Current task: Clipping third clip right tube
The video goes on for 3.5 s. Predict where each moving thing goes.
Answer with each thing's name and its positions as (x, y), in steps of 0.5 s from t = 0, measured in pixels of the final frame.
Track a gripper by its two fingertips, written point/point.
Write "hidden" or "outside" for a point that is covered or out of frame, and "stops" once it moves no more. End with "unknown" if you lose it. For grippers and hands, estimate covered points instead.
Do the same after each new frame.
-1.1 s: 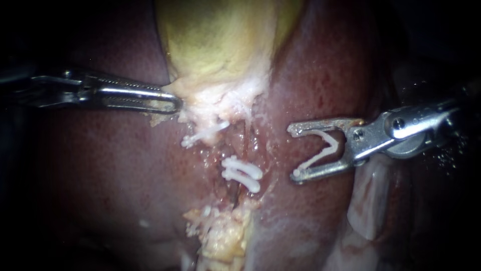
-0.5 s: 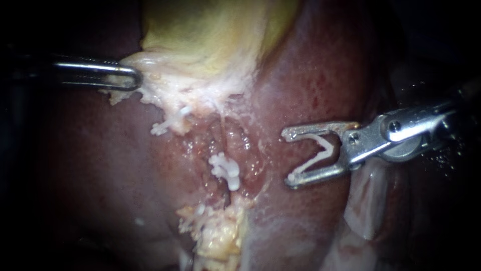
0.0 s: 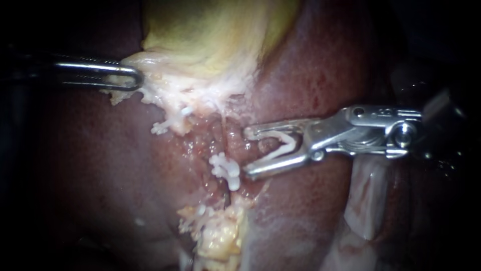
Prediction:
white surgical clip: (274, 150) (239, 139) (231, 150) (228, 147) (225, 133) (220, 125) (214, 126) (210, 126)
right gripper: (245, 132)/(243, 173) (217, 123)/(210, 159) (208, 137)/(204, 170) (203, 134)/(202, 168) (198, 120)/(196, 152) (193, 113)/(191, 143) (185, 117)/(187, 142) (180, 120)/(180, 139)

